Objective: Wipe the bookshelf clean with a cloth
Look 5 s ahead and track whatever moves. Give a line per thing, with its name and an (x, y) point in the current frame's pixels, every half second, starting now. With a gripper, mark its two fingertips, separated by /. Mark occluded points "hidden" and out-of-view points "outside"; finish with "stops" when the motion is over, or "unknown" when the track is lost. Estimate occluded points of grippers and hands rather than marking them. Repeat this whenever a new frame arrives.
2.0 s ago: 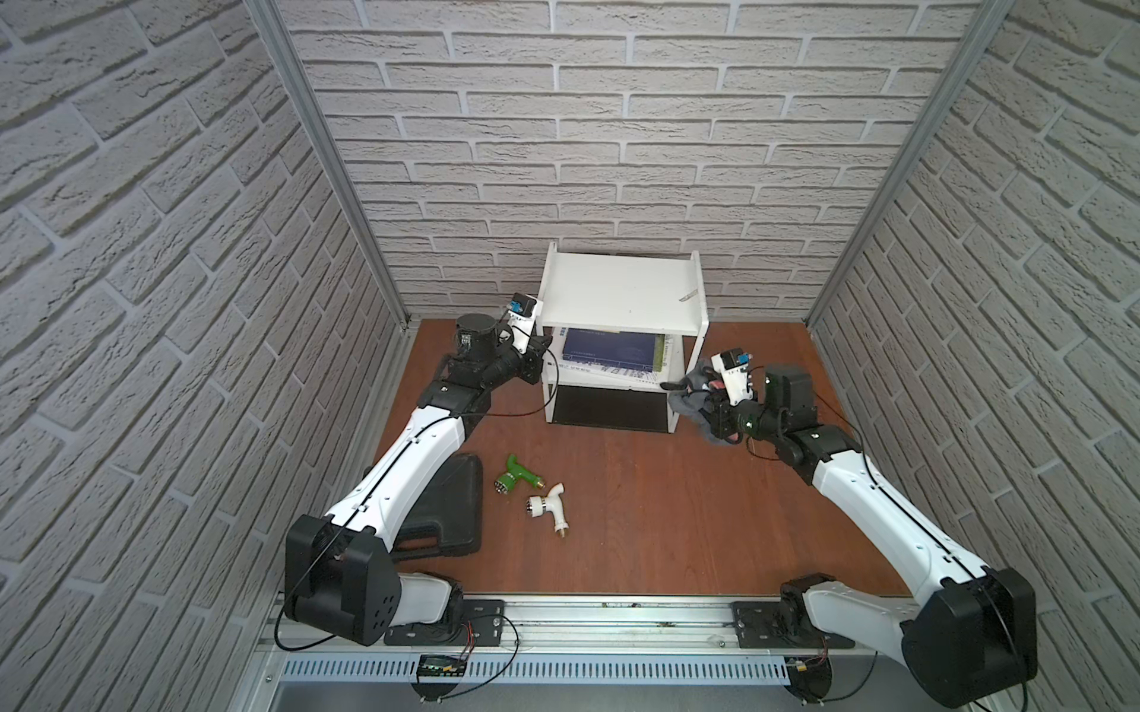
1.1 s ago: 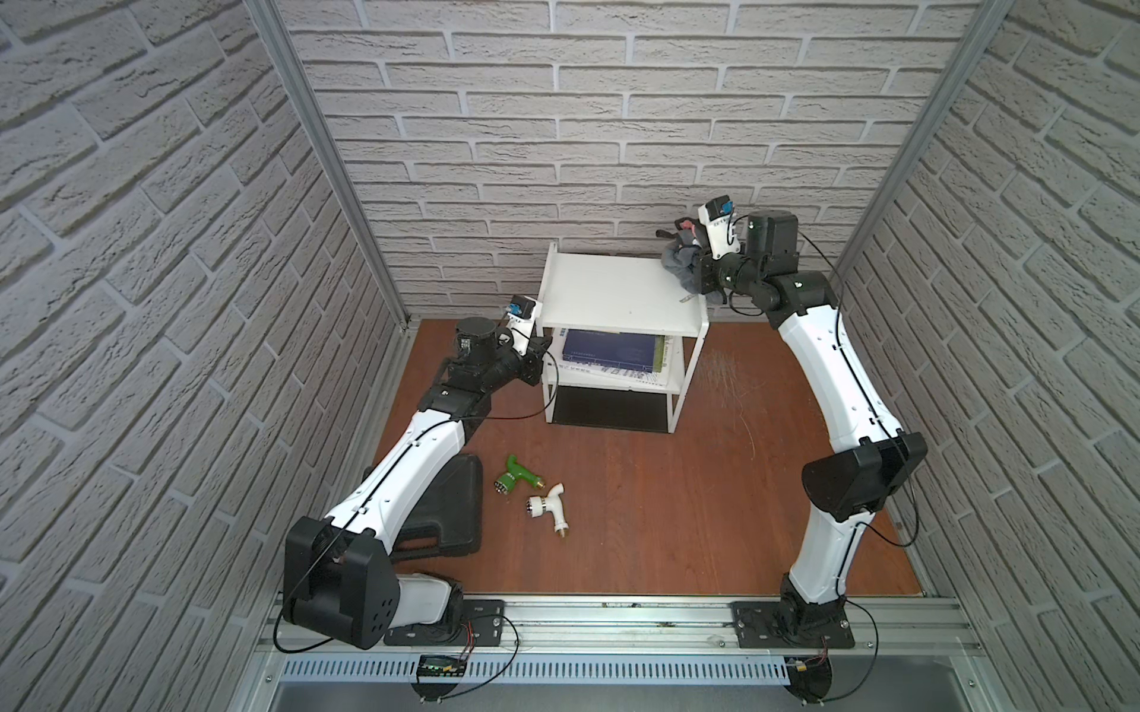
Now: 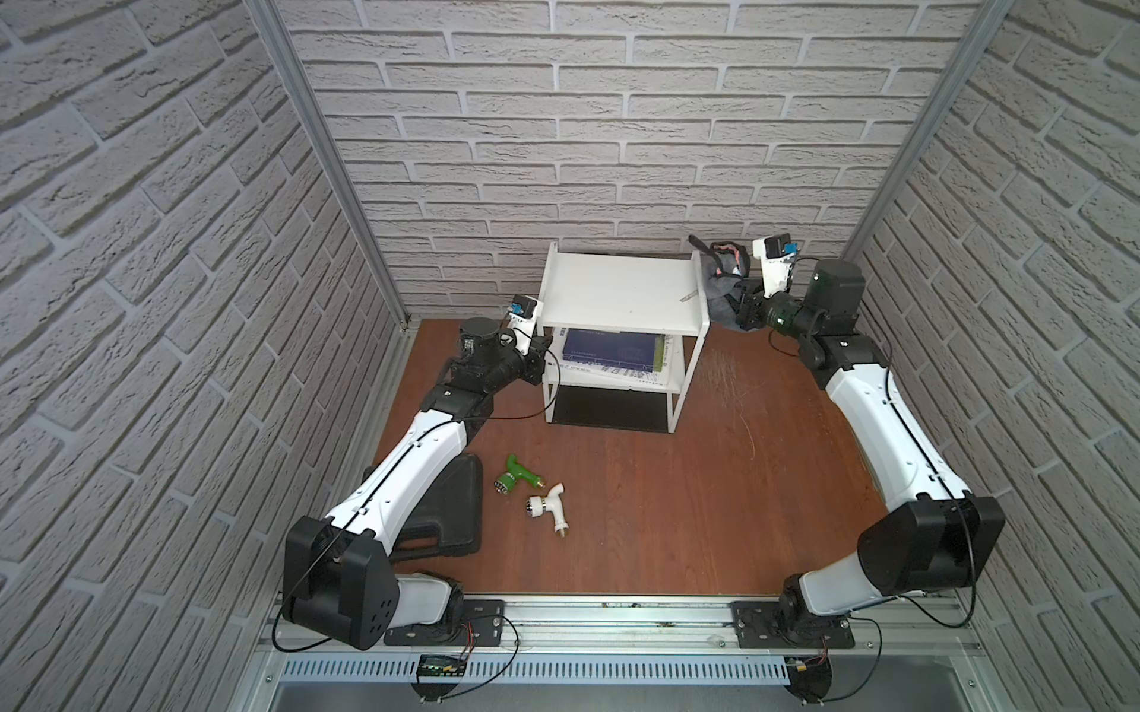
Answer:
grey and pink cloth: (725, 287) (719, 277) (712, 318) (682, 315) (668, 295) (638, 291) (631, 282) (646, 258) (563, 258) (637, 253) (558, 256)
robot's right gripper: (719, 285)/(722, 283) (704, 265)/(708, 264) (725, 326)/(729, 323) (621, 325)/(625, 321) (692, 305)/(696, 302) (654, 300)/(658, 296) (635, 274)/(639, 271) (665, 258)/(669, 255) (555, 257)/(559, 253) (646, 253)/(650, 251) (552, 264)/(555, 261)

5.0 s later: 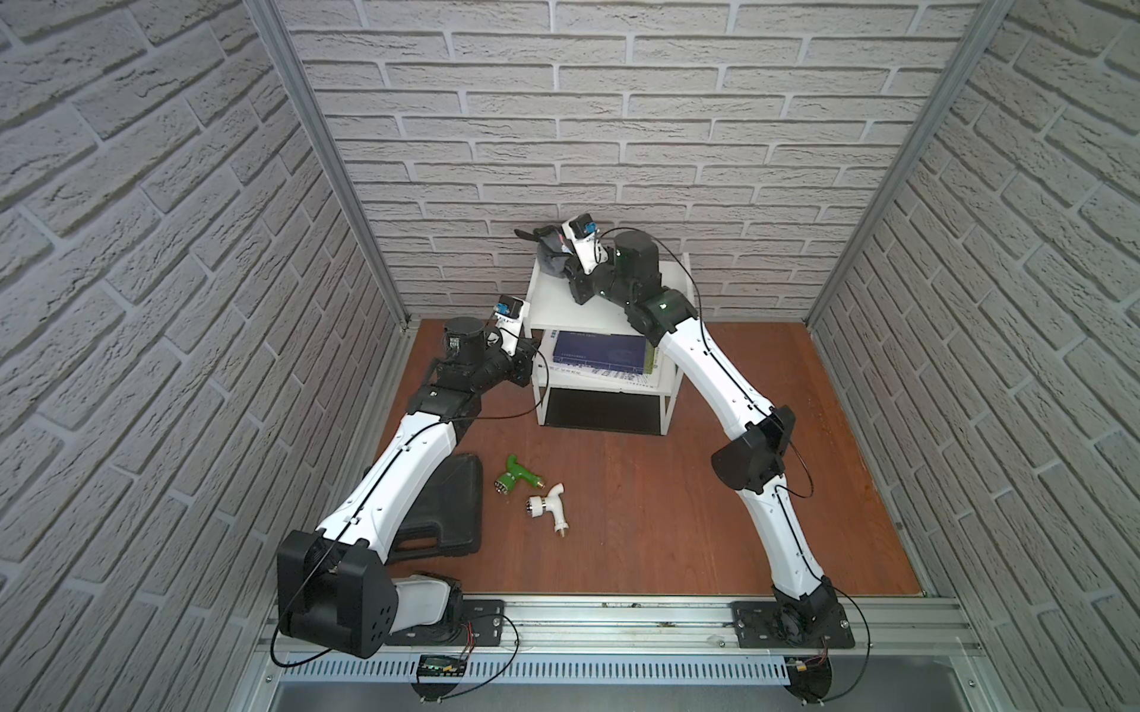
grey and pink cloth: (558, 253) (570, 301) (634, 303) (663, 289) (652, 269) (554, 267) (654, 319) (748, 282) (721, 305) (694, 344) (648, 379)
robot's left gripper: (534, 340)/(539, 342) (533, 341)/(537, 342) (535, 340)/(540, 342) (535, 341)/(540, 343) (533, 342)/(538, 343) (536, 342)/(540, 343) (532, 342)/(537, 344) (532, 342)/(537, 343) (536, 343)/(541, 344) (538, 342)/(543, 344) (522, 366)/(551, 381)
robot's right gripper: (558, 262)/(562, 259) (576, 312)/(578, 308) (613, 334)/(616, 330) (676, 295)/(680, 293) (666, 256)/(670, 254) (559, 274)/(562, 271) (663, 331)/(667, 327) (739, 267)/(744, 266) (703, 286)/(706, 285) (692, 333)/(695, 330) (646, 379)/(648, 375)

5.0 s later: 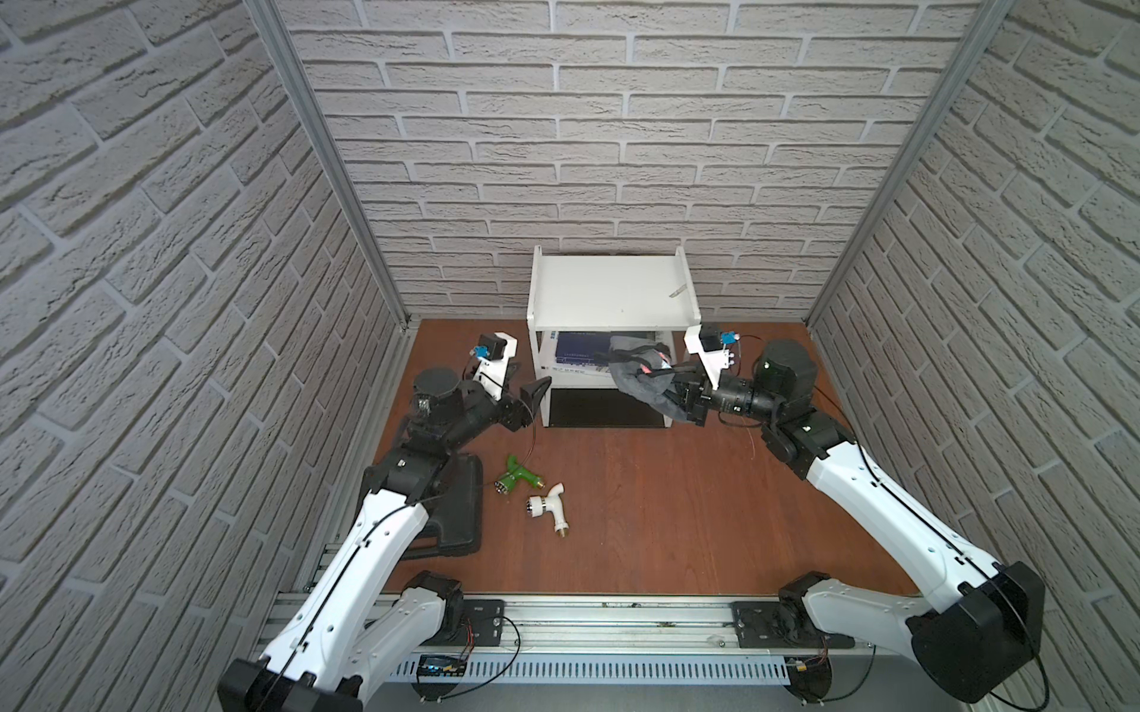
grey and pink cloth: (648, 379) (588, 370) (588, 363) (588, 363) (575, 360) (517, 356) (525, 333) (497, 334) (493, 317) (503, 288) (504, 283)
robot's left gripper: (522, 366)/(551, 381) (582, 375)/(605, 405) (597, 366)/(612, 391) (594, 368)/(607, 396) (594, 376)/(595, 378) (519, 368)/(522, 369) (532, 372)/(534, 373) (493, 344)/(496, 343) (496, 298)/(498, 297) (507, 292)/(509, 292) (520, 309)/(522, 309)
robot's right gripper: (646, 379)/(648, 375) (586, 372)/(586, 368) (587, 367)/(588, 364) (587, 371)/(587, 368) (589, 369)/(590, 364) (665, 364)/(688, 350) (669, 362)/(694, 352) (665, 350)/(688, 340) (675, 344)/(685, 340) stops

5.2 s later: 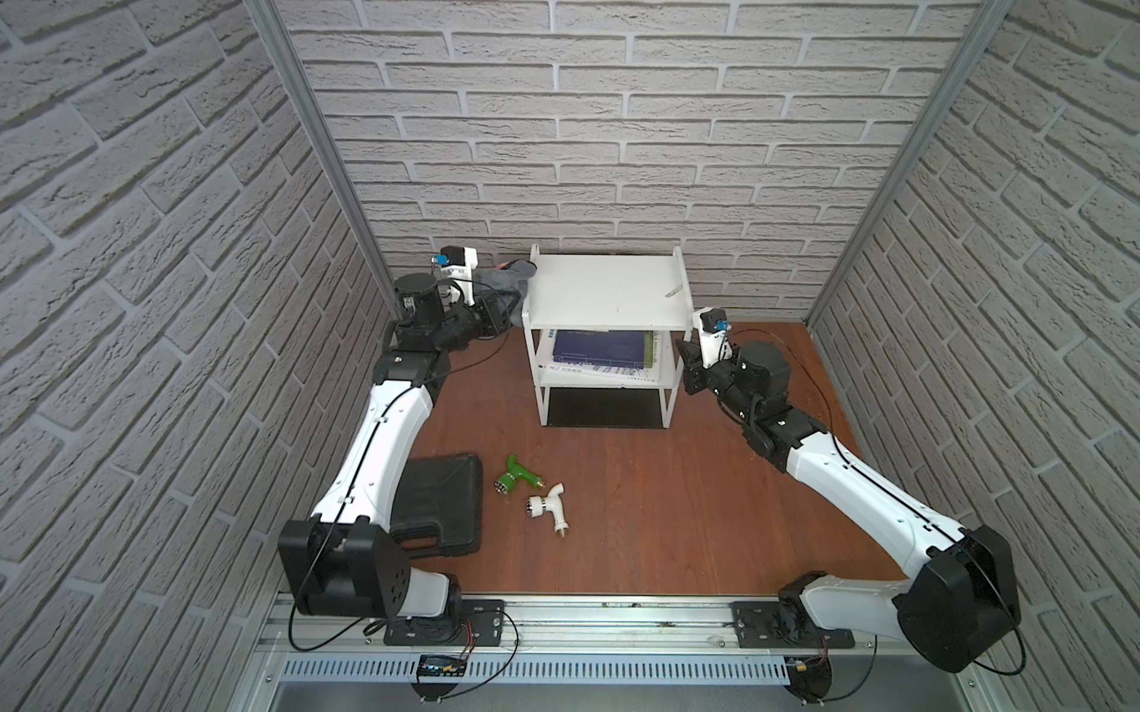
grey and pink cloth: (504, 287) (523, 233) (542, 249) (548, 268) (566, 290) (587, 280) (610, 261) (619, 249) (571, 229) (538, 227) (528, 261)
robot's left gripper: (515, 295)/(517, 295) (539, 237)/(542, 237) (540, 291)/(543, 291) (533, 298)/(536, 299) (582, 289)/(585, 291) (581, 289)/(585, 289) (596, 256)/(600, 256) (580, 236)/(583, 236) (578, 216)/(582, 216) (544, 259)/(547, 259) (517, 271)/(521, 271)

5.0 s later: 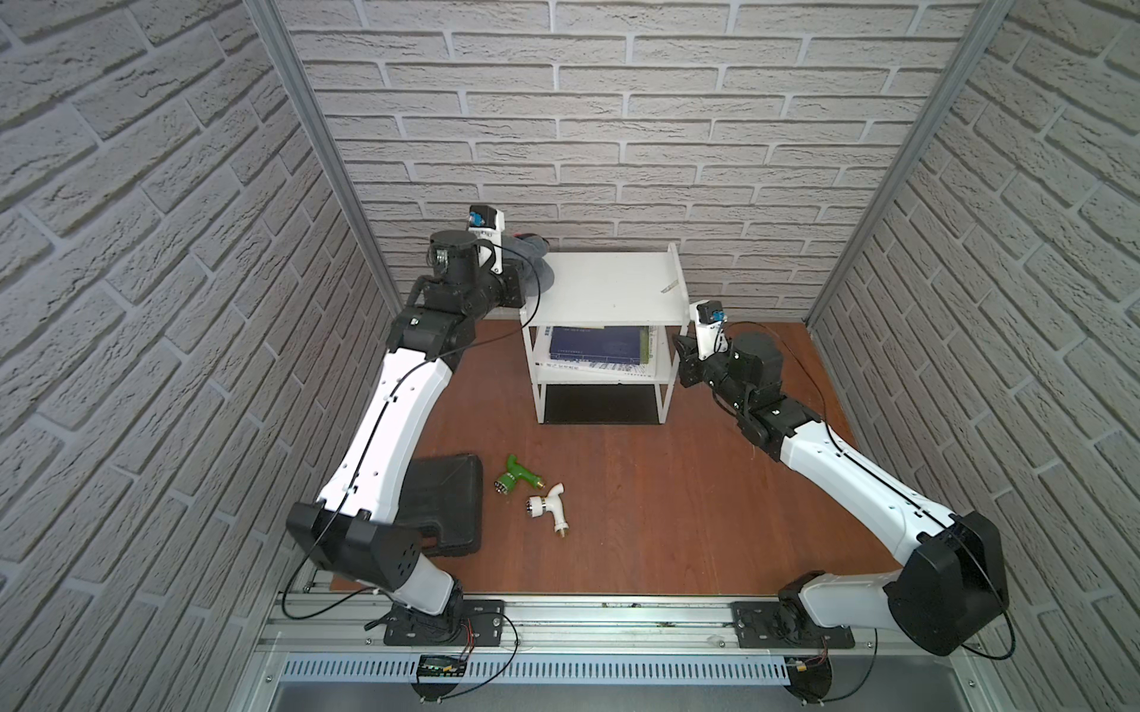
grey and pink cloth: (527, 263) (501, 319) (502, 299) (510, 263) (548, 284) (599, 291) (627, 282) (644, 266) (604, 248) (632, 264) (622, 302)
robot's left gripper: (519, 266)/(523, 266) (474, 326)/(478, 326) (511, 301)/(515, 301) (524, 265)/(527, 265) (509, 320)/(513, 321) (594, 296)/(597, 296) (608, 290)/(611, 291) (644, 271)/(648, 272) (616, 252)/(619, 253) (635, 269)/(638, 270) (598, 322)/(602, 323)

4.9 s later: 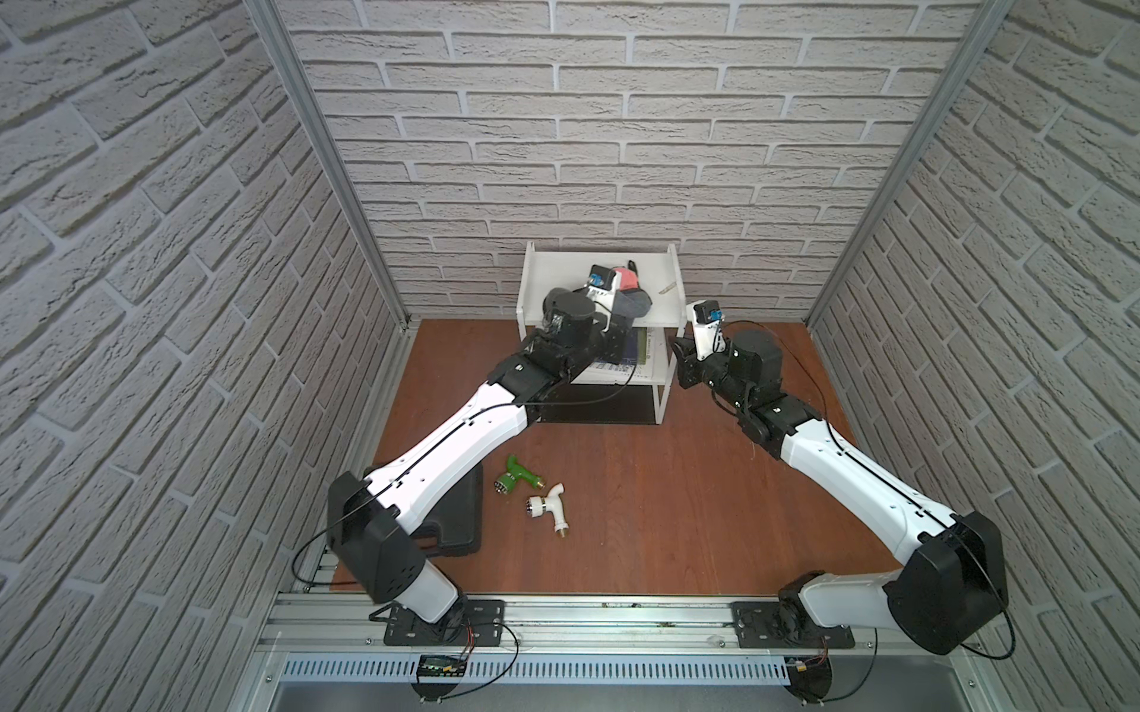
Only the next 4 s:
grey and pink cloth: (625, 295) (613, 319) (618, 324) (625, 415) (683, 449) (719, 455) stops
robot's left gripper: (619, 314)/(622, 315) (588, 344)/(592, 345) (604, 355)/(608, 356) (605, 448)/(608, 450) (699, 446)/(701, 448) (672, 451)/(703, 486) (498, 410)/(545, 415) (399, 443)/(445, 427) (430, 425)/(473, 420)
robot's right gripper: (668, 339)/(673, 337) (669, 338)/(673, 337) (669, 338)/(674, 336) (654, 356)/(677, 344) (769, 372)/(818, 386) (782, 387)/(829, 406) (786, 408)/(832, 430) (784, 427)/(829, 449) (769, 425)/(813, 441)

